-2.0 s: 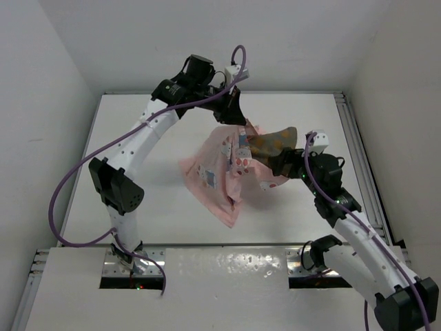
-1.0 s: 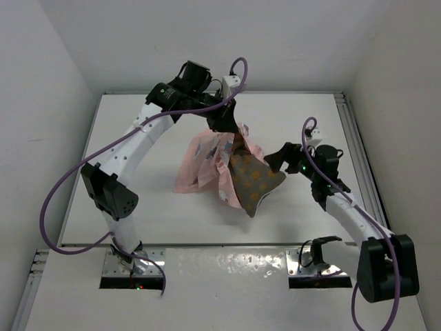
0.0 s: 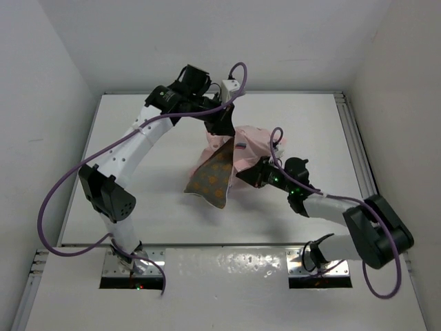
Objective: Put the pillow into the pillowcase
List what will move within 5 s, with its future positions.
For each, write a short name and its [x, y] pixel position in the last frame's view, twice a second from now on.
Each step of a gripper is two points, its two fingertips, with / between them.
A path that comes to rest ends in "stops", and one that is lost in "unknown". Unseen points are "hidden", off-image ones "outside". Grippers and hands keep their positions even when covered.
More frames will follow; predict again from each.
pink bunny-print pillowcase: [241, 150] [232, 150] [224, 151] [226, 153] [230, 162] [236, 168] [236, 168] [236, 167] [236, 150] [221, 165] [226, 123]
grey pillow with orange dots: [213, 176] [219, 179] [219, 180] [229, 182] [223, 202] [225, 211] [227, 212] [231, 213] [225, 175] [219, 146] hidden
robot's left gripper: [236, 133]/[237, 134] [236, 135]/[236, 136] [236, 135]/[236, 136] [235, 135]/[235, 136] [228, 136]/[231, 140] [214, 154]/[223, 165] [188, 195]/[198, 207] [205, 205]/[213, 211] [203, 165]/[204, 166] [182, 115]/[183, 116] [176, 79]/[176, 79]
robot's right gripper: [237, 174]/[237, 174] [236, 187]/[250, 182] [231, 182]/[232, 182] [244, 181]/[244, 181] [243, 181]/[243, 181] [253, 191]/[253, 191] [256, 193]/[256, 193] [261, 194]/[262, 194] [266, 184]/[266, 184] [268, 128]/[269, 128] [270, 111]/[270, 111]

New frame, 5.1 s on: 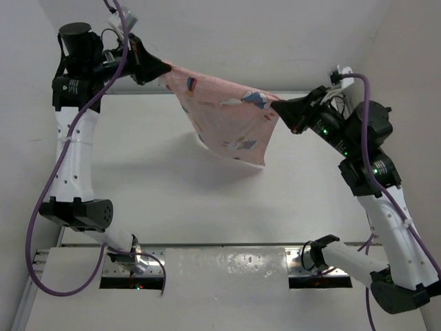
pink bunny-print pillowcase: [227, 116] [214, 115] [208, 125] [208, 78] [201, 114] [221, 91] [202, 101] [166, 147] [159, 162] [164, 167] [192, 179]
robot's left gripper: [171, 67]/[172, 68] [170, 60]/[171, 60] [160, 60]/[160, 60] [143, 33]/[143, 34] [151, 38]/[152, 38] [174, 44]/[175, 44] [171, 102]/[172, 103] [126, 177]/[127, 178] [113, 201]/[117, 204] [101, 190]/[109, 197] [127, 175]/[135, 182]
robot's right gripper: [274, 102]/[274, 102] [270, 92]/[270, 91] [258, 93]/[258, 93] [277, 74]/[277, 73] [278, 62]/[278, 62] [280, 34]/[280, 34] [286, 104]/[287, 104] [245, 192]/[255, 190] [192, 184]/[209, 180] [197, 192]/[197, 192] [249, 172]/[260, 175]

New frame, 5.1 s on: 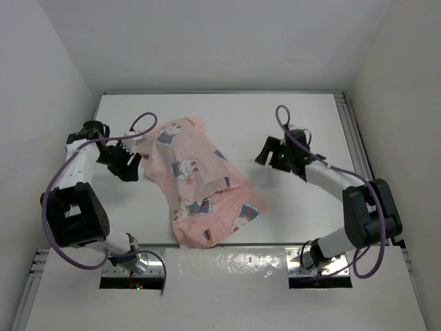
pink bunny-print pillowcase: [196, 181] [196, 181] [199, 178] [217, 164] [219, 165] [220, 165] [217, 163] [217, 165] [238, 178] [243, 182] [244, 181]
robot's left gripper: [129, 171]/[138, 179] [115, 151]/[135, 154] [139, 149]/[141, 150] [137, 171]/[138, 171] [133, 181]/[146, 193] [139, 170]/[154, 183] [152, 175]/[153, 176] [132, 143]/[133, 144] [173, 196]/[176, 211] [187, 190]/[190, 215] [193, 194]/[194, 197]
robot's right gripper: [255, 160]/[271, 165] [253, 205]/[274, 205] [262, 199]/[263, 200] [279, 132]/[281, 133] [275, 164]/[298, 167] [261, 205]/[283, 201] [264, 199]/[265, 199] [274, 170]/[274, 170] [278, 166]/[278, 166] [278, 175]/[279, 175] [284, 177]/[285, 177]

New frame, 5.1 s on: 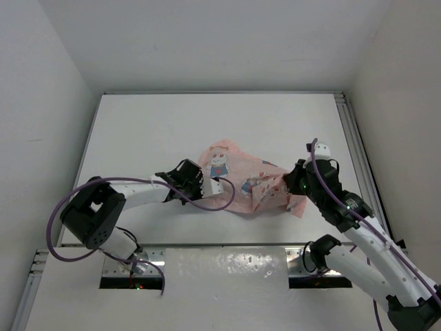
pink bunny-print pillowcase: [244, 181] [241, 181] [241, 181] [242, 181] [245, 179] [241, 154] [238, 150] [236, 175] [233, 166] [232, 152] [233, 149]
robot's left gripper: [193, 195]/[193, 196] [180, 160]/[181, 161] [174, 181]/[186, 193] [182, 187]/[196, 204] [197, 188]/[199, 190] [179, 140]/[181, 142] [166, 134]/[168, 136] [165, 179]/[166, 181] [173, 156]/[175, 156] [157, 125]/[171, 119] [164, 117]/[166, 117]
robot's right gripper: [286, 177]/[286, 177] [288, 174]/[289, 174] [288, 172]/[288, 172] [290, 172]/[290, 172] [294, 172]/[294, 172] [300, 156]/[301, 156] [314, 140]/[314, 140] [307, 160]/[308, 160] [286, 141]/[286, 141] [284, 120]/[298, 129] [291, 138]/[306, 145]

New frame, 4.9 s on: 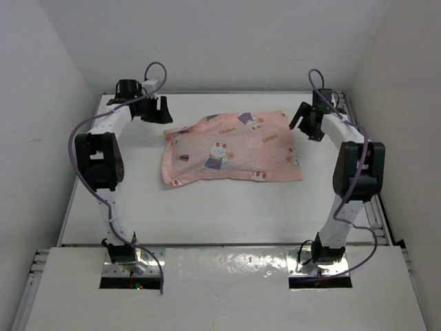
robot's left gripper: [159, 118]/[171, 120] [179, 129]/[180, 129] [189, 127]/[193, 131] [182, 129]/[185, 131] [174, 125]/[181, 128] [159, 116]/[174, 119] [142, 116]/[162, 119] [127, 120]/[149, 122] [124, 125]/[146, 128] [123, 127]/[146, 130] unknown
robot's right gripper: [292, 129]/[309, 137] [288, 163]/[290, 164] [282, 169]/[283, 170] [282, 177]/[282, 177] [282, 177]/[282, 177] [287, 179]/[287, 179] [299, 166]/[321, 177] [312, 168]/[334, 181] [319, 167]/[342, 181] [323, 166]/[346, 180] unknown

